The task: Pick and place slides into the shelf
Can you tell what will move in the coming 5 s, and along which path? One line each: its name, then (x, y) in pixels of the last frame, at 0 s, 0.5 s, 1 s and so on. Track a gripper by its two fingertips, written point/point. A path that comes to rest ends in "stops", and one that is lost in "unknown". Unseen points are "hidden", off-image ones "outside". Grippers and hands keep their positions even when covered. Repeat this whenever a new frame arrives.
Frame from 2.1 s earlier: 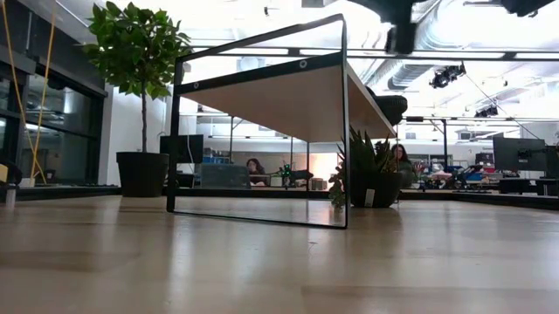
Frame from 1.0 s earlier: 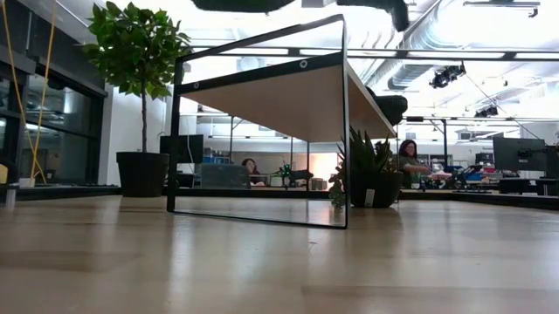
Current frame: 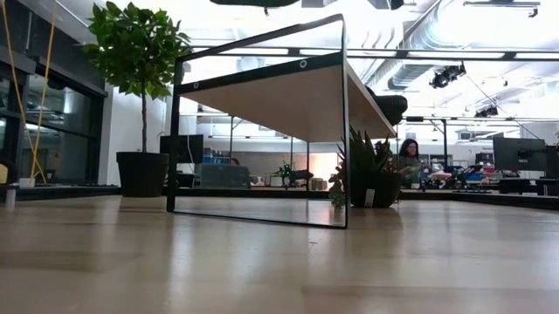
green slide sandal: (256, 1) (258, 3) (260, 5) (281, 11) (288, 11) (289, 11) (288, 11) (287, 12) (289, 19) (292, 29) (295, 37)
robot's right gripper: outside outside outside outside outside/(290, 2) outside/(291, 6) outside/(282, 10) outside/(281, 8) outside/(280, 2) (281, 6)/(284, 14) (284, 15)/(287, 23)

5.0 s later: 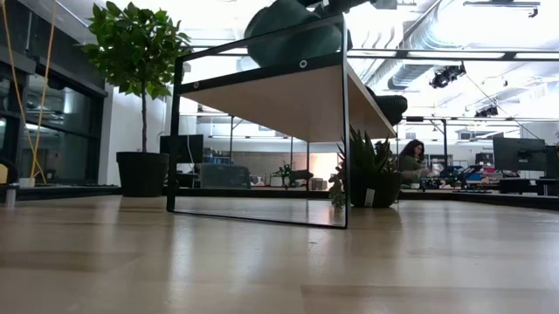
green slide sandal: (295, 37) (323, 23) (351, 10) (348, 1) hidden hidden hidden hidden hidden hidden hidden
robot's right gripper: (284, 15)/(287, 23) outside/(303, 3) outside outside outside outside outside outside outside outside outside

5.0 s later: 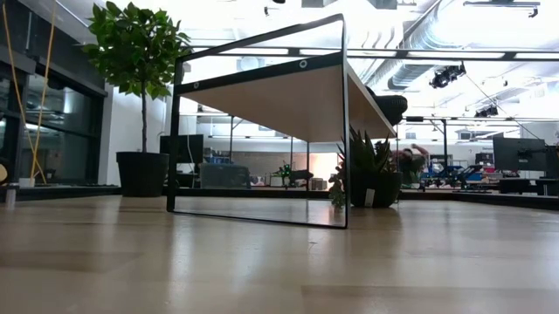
green slide sandal: hidden hidden (273, 3) (275, 6) (274, 7) (273, 8) (273, 11) (273, 12) (274, 11) (283, 9) (313, 11)
robot's left gripper: outside outside outside outside outside outside outside outside outside (245, 3)/outside (247, 13)/(245, 1)

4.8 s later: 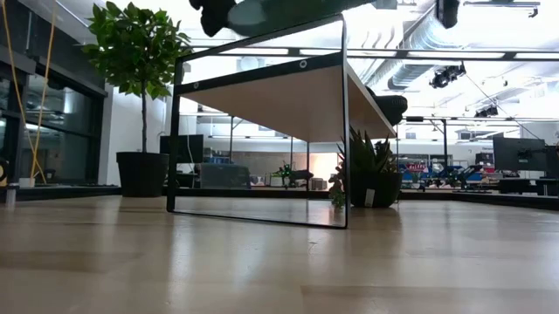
green slide sandal: (297, 7) (337, 17) (350, 9) (344, 13) (337, 32) (333, 48) (331, 58) (329, 68) (330, 74) (334, 78) (337, 81)
robot's left gripper: (245, 11)/outside (250, 3)/outside outside outside outside outside outside outside outside stops
robot's right gripper: outside outside outside outside (398, 13)/(399, 21) (388, 35)/(389, 43) (377, 55)/(379, 63) (373, 64)/(376, 73) (374, 69)/(378, 80) (373, 66)/(381, 87) (382, 68)/(392, 91)

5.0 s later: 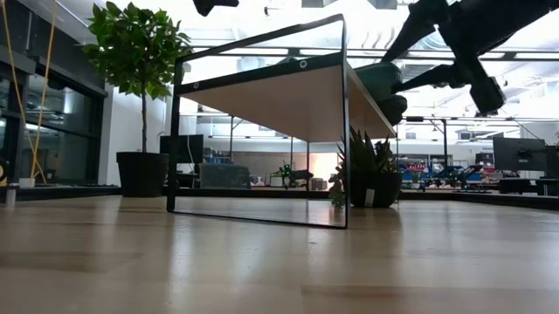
robot's left gripper: outside outside outside outside outside outside outside outside outside outside (225, 1)/outside
robot's right gripper: (382, 68)/(392, 91) (403, 72)/(417, 92) (477, 61)/(499, 82) outside outside outside outside outside outside outside outside

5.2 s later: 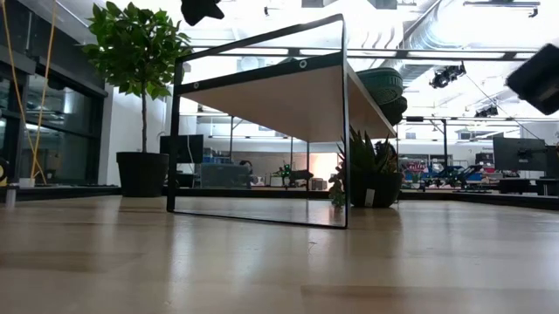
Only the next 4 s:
green slide sandal: hidden hidden hidden hidden hidden (554, 204) (551, 178) (545, 121) (539, 64)
robot's left gripper: (225, 1)/outside (210, 8)/outside (209, 8)/outside stops

